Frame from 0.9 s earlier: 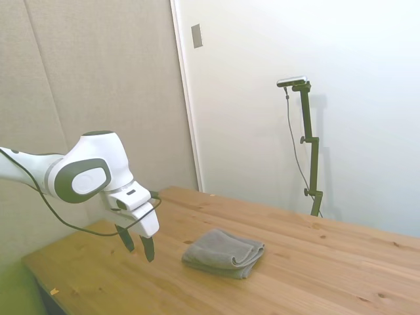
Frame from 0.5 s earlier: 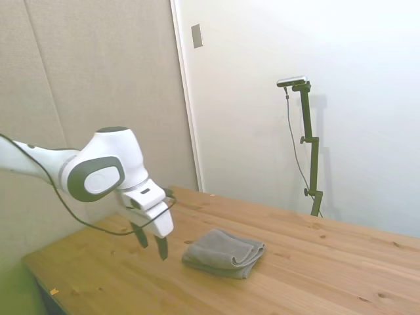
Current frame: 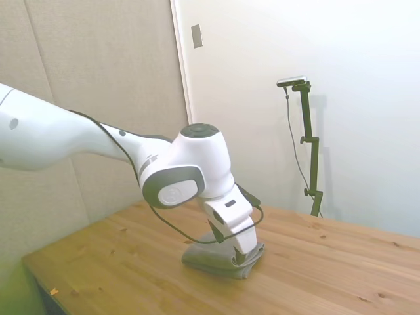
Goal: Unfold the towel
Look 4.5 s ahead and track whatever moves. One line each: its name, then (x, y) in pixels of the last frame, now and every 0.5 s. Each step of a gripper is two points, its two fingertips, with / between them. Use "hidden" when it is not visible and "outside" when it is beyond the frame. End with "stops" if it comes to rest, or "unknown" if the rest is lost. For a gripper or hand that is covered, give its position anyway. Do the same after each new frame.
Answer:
gray towel: (224, 254) (224, 254) (224, 254) (224, 254) (220, 251) (211, 247) (203, 245) (196, 244) stops
gripper: (241, 262)/(223, 242) (240, 272)/(222, 251) (236, 272)/(219, 253) (233, 268)/(222, 255) (215, 240)/(211, 237) (175, 215)/(175, 215) (163, 210)/(163, 210) (158, 204)/(158, 204) (166, 201)/(158, 199) (172, 216)/(152, 210)

